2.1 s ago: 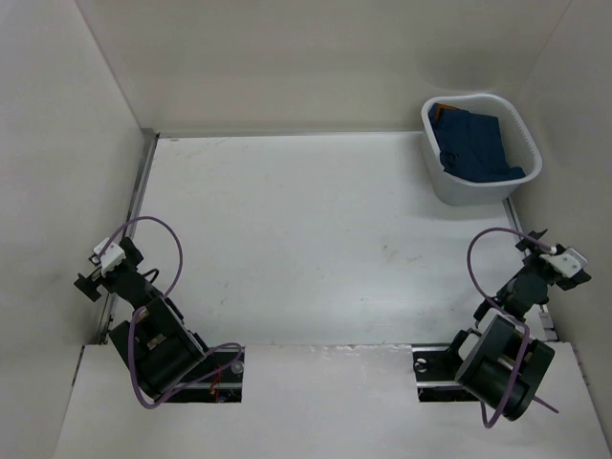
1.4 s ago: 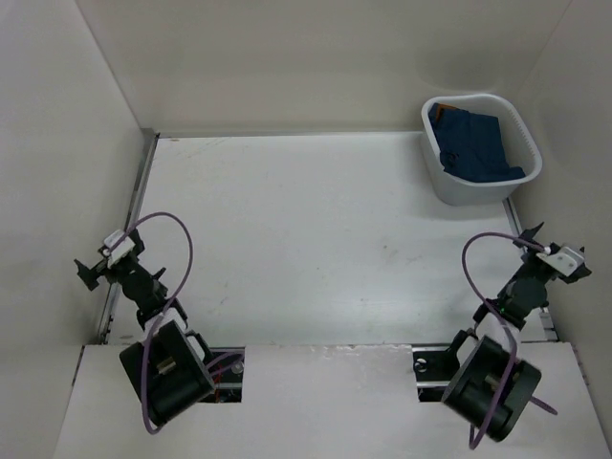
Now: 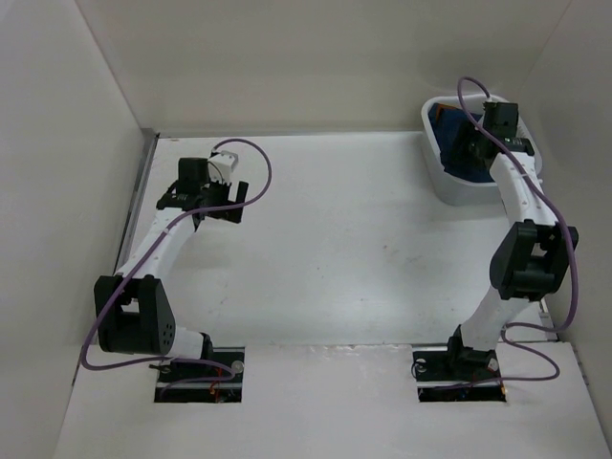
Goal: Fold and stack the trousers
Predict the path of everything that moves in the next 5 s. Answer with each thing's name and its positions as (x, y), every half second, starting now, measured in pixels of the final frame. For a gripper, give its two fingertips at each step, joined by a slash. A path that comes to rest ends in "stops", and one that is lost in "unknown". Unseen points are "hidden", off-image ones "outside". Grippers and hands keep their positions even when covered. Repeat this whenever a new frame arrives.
blue jeans: (472, 145) (471, 144) (488, 70) (342, 155) (291, 225) (291, 226) (298, 213) (322, 173) (297, 202) (299, 223) (301, 223)
robot's left gripper: (210, 202)/(242, 212) (208, 201)/(241, 212) (196, 197)/(230, 206) (145, 186)/(185, 188) (126, 185)/(167, 187) (238, 251)/(255, 282) (254, 292)/(258, 299) (181, 188)/(182, 189) (152, 195)/(153, 197) (156, 184)/(176, 206) (179, 239)/(189, 261)
robot's right gripper: (450, 158)/(472, 164) (471, 154)/(471, 154) outside outside (310, 168)/(332, 169) (355, 216)/(380, 219) (360, 226)/(361, 226) (401, 84)/(401, 84) (426, 138)/(426, 138) (427, 169)/(427, 169) (427, 173)/(427, 173)

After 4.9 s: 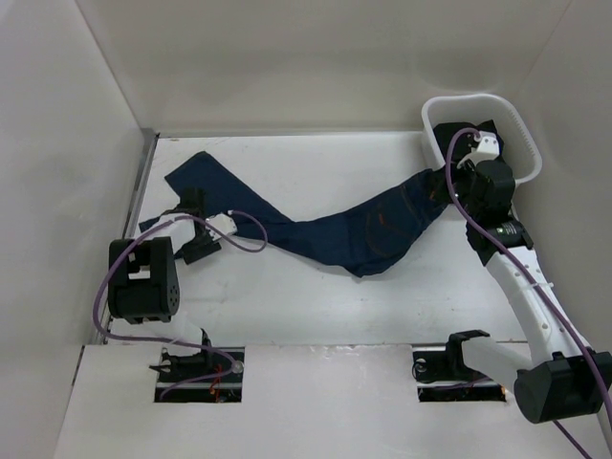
blue jeans: (300, 223) (303, 219) (301, 210) (301, 208) (308, 206) (310, 205) (309, 204) (310, 198) (323, 177) (302, 209) (301, 228)
robot's left gripper: (177, 237)/(187, 258) (164, 225)/(165, 226) (194, 112)/(195, 114) (219, 129)/(225, 151) (155, 156)/(175, 168) (146, 180)/(167, 178) (160, 173)/(177, 172) (171, 173)/(173, 172) (128, 162)/(131, 162) (115, 237)/(117, 237) (105, 272)/(107, 272)
robot's right gripper: (427, 173)/(427, 173) (434, 174)/(434, 174) (423, 194)/(423, 194) (417, 199)/(417, 199) (441, 188)/(441, 188) (435, 183)/(435, 183) (427, 171)/(427, 171) (419, 161)/(419, 161) (462, 92)/(462, 92) (445, 237)/(445, 237) (472, 255)/(472, 255)

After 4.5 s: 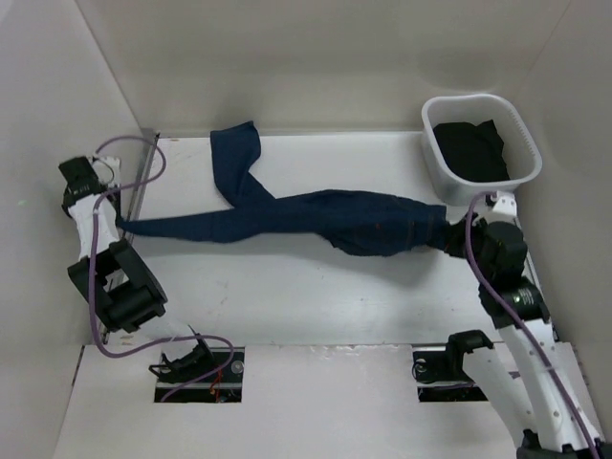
blue jeans: (302, 208) (301, 227) (300, 245) (300, 251) (305, 257) (312, 265) (313, 266) (313, 266) (313, 266) (312, 266) (308, 268)
robot's left gripper: (110, 219)/(112, 219) (107, 271)/(109, 271) (108, 286)/(111, 287) (104, 285)/(106, 286) (103, 283)/(105, 283) (102, 282)/(105, 283) (81, 277)/(106, 280) (165, 164)/(187, 172) (204, 162)/(223, 162) (226, 163)/(228, 163) (164, 172)/(166, 172)
robot's right gripper: (444, 225)/(444, 225) (470, 254)/(471, 254) (517, 254)/(534, 270) (403, 222)/(410, 224) (390, 297)/(391, 298) (403, 309)/(408, 310) (401, 251)/(407, 253) (398, 211)/(402, 213) (400, 206)/(412, 208) (427, 221)/(445, 228) (407, 227)/(426, 232)

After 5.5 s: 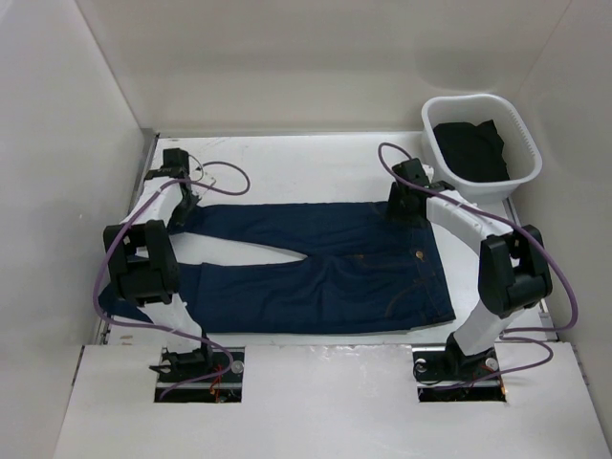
robot's left gripper: (171, 222)/(172, 223) (164, 233)/(166, 234) (149, 228)/(166, 239) (127, 250)/(146, 262) (129, 256)/(138, 260) (100, 200)/(103, 201) (109, 206)/(111, 208) (128, 166)/(129, 169) (113, 191)/(114, 194) (118, 231)/(119, 233) (75, 242)/(77, 244)
robot's right gripper: (393, 219)/(413, 224) (398, 192)/(427, 200) (395, 211)/(424, 213) (393, 215)/(423, 215) (396, 213)/(423, 212) (395, 215)/(419, 211) (393, 202)/(416, 204) (397, 203)/(419, 206) (400, 209)/(421, 211) (404, 198)/(428, 198) (397, 218)/(422, 215)

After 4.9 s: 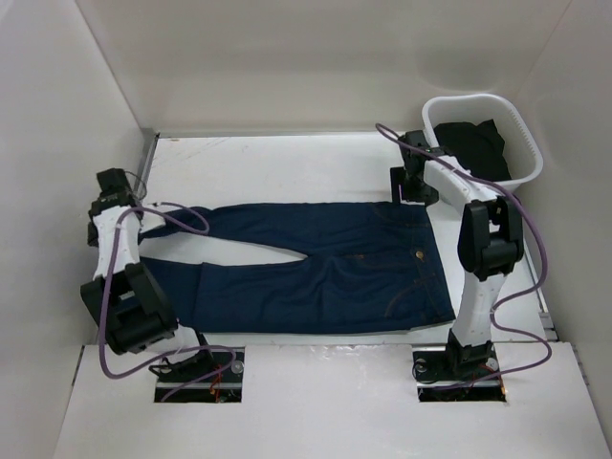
blue jeans: (297, 272) (288, 270) (287, 270) (280, 271) (274, 267) (271, 266) (271, 266) (271, 266) (271, 266) (271, 266) (273, 261)
robot's left gripper: (92, 241)/(93, 243) (53, 219)/(55, 221) (57, 217)/(58, 219) (45, 216)/(46, 218) (44, 215)/(45, 218) (46, 214)/(47, 216) (47, 213)/(48, 215) (47, 211)/(48, 214) (43, 211)/(45, 214) (37, 213)/(39, 215) (37, 212)/(39, 214)
robot's right gripper: (400, 207)/(424, 206) (395, 220)/(421, 220) (392, 216)/(410, 216) (387, 209)/(387, 209) (366, 190)/(387, 191) (370, 199)/(398, 198) (378, 209)/(378, 209) (365, 194)/(393, 200) (368, 188)/(392, 202) (377, 205)/(377, 205) (382, 199)/(382, 199)

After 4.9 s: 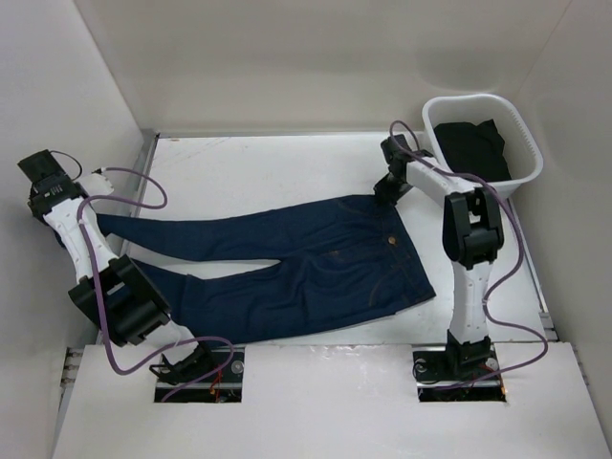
blue jeans: (271, 265) (293, 232) (301, 220) (301, 238) (303, 248) (303, 248) (302, 249) (302, 249) (301, 250) (309, 259) (315, 263)
robot's left gripper: (37, 212)/(39, 215) (52, 189)/(54, 191) (82, 170)/(84, 173) (77, 231)/(79, 233) (87, 273)/(89, 276) (104, 297)/(106, 300) (87, 285)/(103, 305) (77, 287)/(94, 307) (80, 287)/(97, 305) (113, 245)/(124, 259) (161, 260)/(170, 269)
robot's right gripper: (380, 203)/(380, 203) (424, 152)/(424, 152) (443, 160)/(443, 160) (461, 193)/(461, 193) (455, 208)/(457, 211) (454, 222)/(458, 227) (396, 221)/(410, 230) (424, 224)/(433, 250) (425, 242)/(425, 242) (472, 250)/(472, 250) (481, 255)/(481, 257)

